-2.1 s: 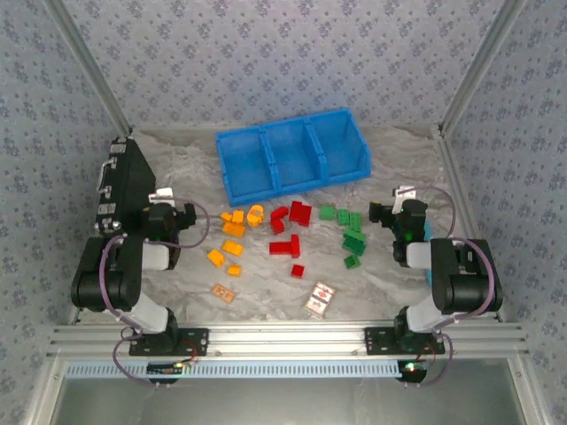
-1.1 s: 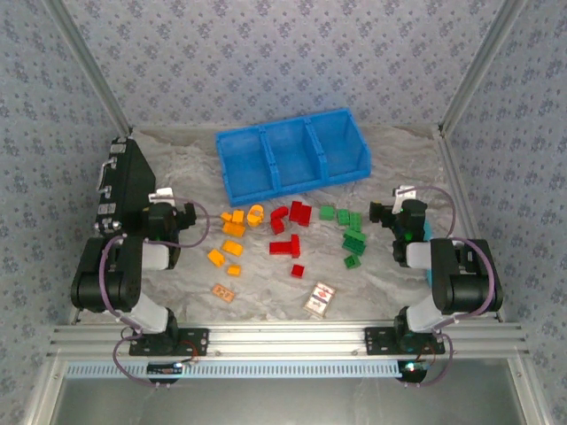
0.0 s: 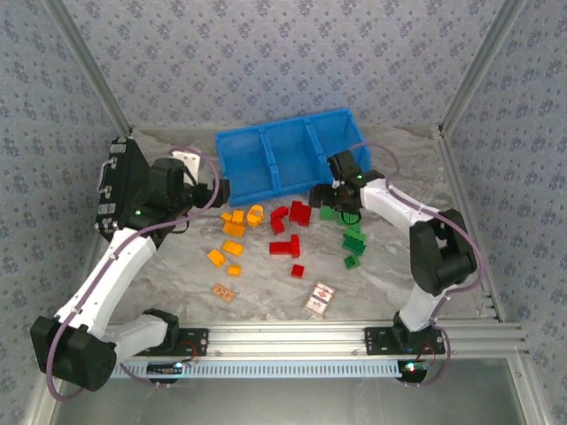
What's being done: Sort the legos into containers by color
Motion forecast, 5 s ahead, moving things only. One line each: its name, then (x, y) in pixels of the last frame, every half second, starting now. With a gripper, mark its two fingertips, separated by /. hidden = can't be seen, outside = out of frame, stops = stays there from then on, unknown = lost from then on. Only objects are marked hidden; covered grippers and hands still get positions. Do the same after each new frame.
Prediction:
robot's left gripper: (191, 180)/(223, 183) (188, 189)/(221, 191) (187, 191)/(220, 193) (188, 191)/(220, 193) (188, 192)/(220, 193) (191, 193)/(223, 195) (194, 188)/(226, 190) (192, 190)/(226, 193) (187, 204)/(220, 204) (183, 211)/(216, 210) (186, 211)/(219, 212)
robot's right gripper: (316, 202)/(341, 206) (311, 208)/(331, 210) (316, 211)/(336, 210) (320, 214)/(339, 212) (324, 209)/(336, 207) (324, 203)/(335, 201) (311, 175)/(322, 173) (285, 156)/(295, 154) (251, 157)/(260, 154) (245, 163)/(259, 157) (285, 171)/(305, 164)

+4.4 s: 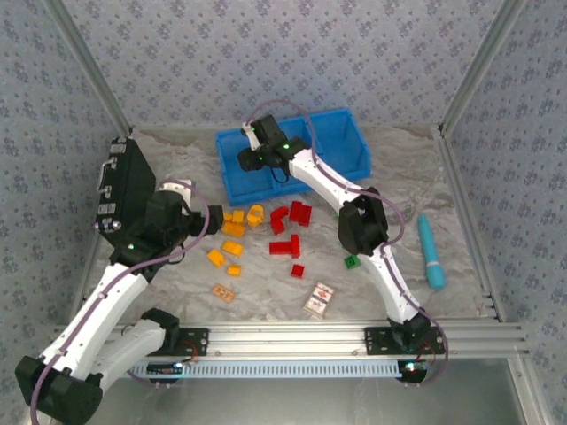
green rectangular brick: hidden hidden hidden (342, 211) (342, 211) (314, 186) (280, 162) (258, 163) hidden (256, 153) (256, 153)
robot's left gripper: (183, 209)/(216, 209) (185, 211)/(218, 211) (190, 206)/(223, 208) (186, 196)/(221, 198) (190, 180)/(227, 187) (187, 151)/(225, 165) (174, 171)/(213, 183) (172, 189)/(210, 200) (181, 188)/(217, 199) (196, 182)/(230, 194) (197, 181)/(231, 193)
robot's right gripper: (244, 160)/(257, 155) (272, 170)/(291, 161) (334, 193)/(356, 193) (335, 203)/(354, 205) (338, 204)/(349, 204) (335, 196)/(342, 196) (270, 147)/(277, 145) (251, 161)/(260, 157) (271, 176)/(286, 168) (341, 211)/(366, 209) (347, 223)/(368, 223)

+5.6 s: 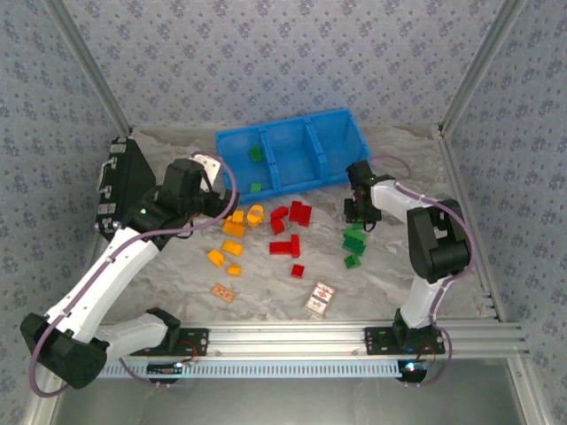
green rectangular brick: (357, 221) hidden hidden hidden (251, 174) stops
green rectangular brick: (354, 235) (354, 235) hidden hidden (354, 235) (354, 235) (354, 235) (354, 235) (353, 230) (350, 221) hidden
robot's left gripper: (197, 181)/(232, 193) (182, 178)/(218, 187) (168, 201)/(205, 205) (158, 219)/(195, 220) (165, 210)/(202, 212) (176, 207)/(211, 210) (180, 206)/(214, 210) (177, 208)/(211, 213) (174, 209)/(209, 213) (171, 209)/(207, 213) (165, 213)/(202, 219)
robot's right gripper: (352, 219)/(362, 219) (288, 156)/(297, 154) (240, 154)/(250, 151) (238, 166)/(251, 161) (310, 173)/(337, 165) (337, 224)/(369, 224) (346, 233)/(376, 243) (343, 224)/(369, 239) (349, 231)/(366, 240) (343, 218)/(360, 224) (287, 148)/(305, 143)

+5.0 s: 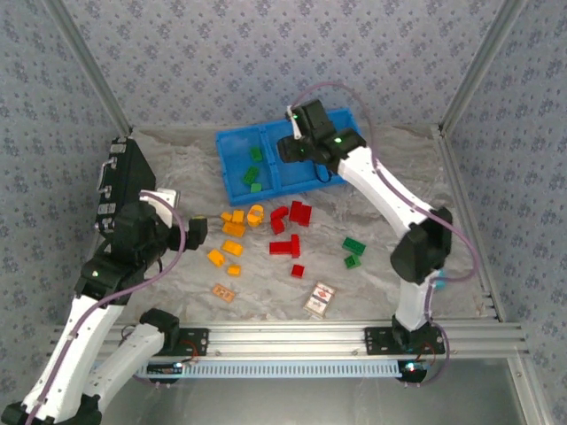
dark green rectangular brick: (353, 245) hidden (353, 245) (353, 245) (353, 245) (353, 245) (353, 244) (351, 241) (349, 238) (315, 190) (280, 158)
robot's left gripper: (165, 213)/(202, 219) (168, 219)/(203, 224) (167, 220)/(202, 224) (167, 218)/(202, 221) (177, 209)/(212, 214) (178, 207)/(212, 213) (174, 209)/(209, 216) (174, 210)/(209, 216) (173, 210)/(208, 216) (159, 214)/(196, 220) (148, 225)/(187, 230)
robot's right gripper: (286, 149)/(304, 143) (248, 160)/(263, 152) (247, 169)/(266, 157) (303, 187)/(330, 178) (352, 237)/(382, 251) (346, 232)/(369, 253) (338, 228)/(363, 244) (346, 241)/(365, 248) (350, 238)/(358, 241) (307, 167)/(314, 167) (260, 152)/(266, 150)

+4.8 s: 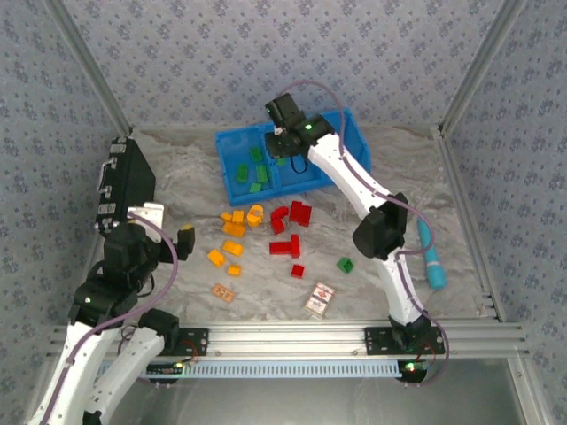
dark green rectangular brick: (280, 158) hidden (246, 160) (246, 160) (246, 160) (246, 160) (246, 160) (246, 160) (246, 160) hidden hidden
small square green brick: (346, 265) (346, 265) (346, 265) (346, 265) (346, 265) (346, 265) (347, 267) (327, 242) (278, 180) hidden hidden
robot's left gripper: (149, 222)/(188, 226) (149, 225)/(187, 230) (151, 223)/(189, 227) (164, 214)/(200, 218) (178, 208)/(212, 213) (178, 206)/(213, 210) (179, 205)/(213, 210) (178, 206)/(212, 211) (170, 215)/(205, 220) (177, 221)/(210, 229) (190, 225)/(221, 232)
robot's right gripper: (275, 148)/(281, 147) (247, 154)/(255, 151) (253, 168)/(265, 162) (316, 208)/(336, 205) (339, 259)/(363, 274) (342, 259)/(360, 279) (341, 263)/(351, 274) (340, 255)/(349, 260) (283, 147)/(293, 147) (240, 166)/(248, 162) (243, 180)/(258, 168)

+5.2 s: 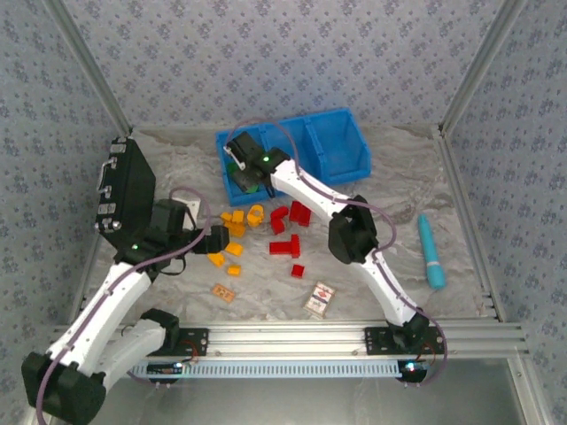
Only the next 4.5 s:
robot's left gripper: (196, 234)/(225, 234) (201, 259)/(231, 249) (199, 266)/(228, 252) (194, 272)/(223, 256) (192, 273)/(220, 257) (193, 269)/(220, 252) (201, 266)/(217, 256) (202, 266)/(210, 260) (231, 202)/(239, 197) (298, 161)/(306, 159)
robot's right gripper: (243, 178)/(260, 165) (285, 135)/(309, 124) (269, 154)/(294, 146) (263, 163)/(278, 160) (268, 161)/(276, 161) (268, 160)/(279, 161) (263, 161)/(288, 161) (321, 139)/(352, 134) (338, 190)/(368, 188) (333, 214)/(363, 213)

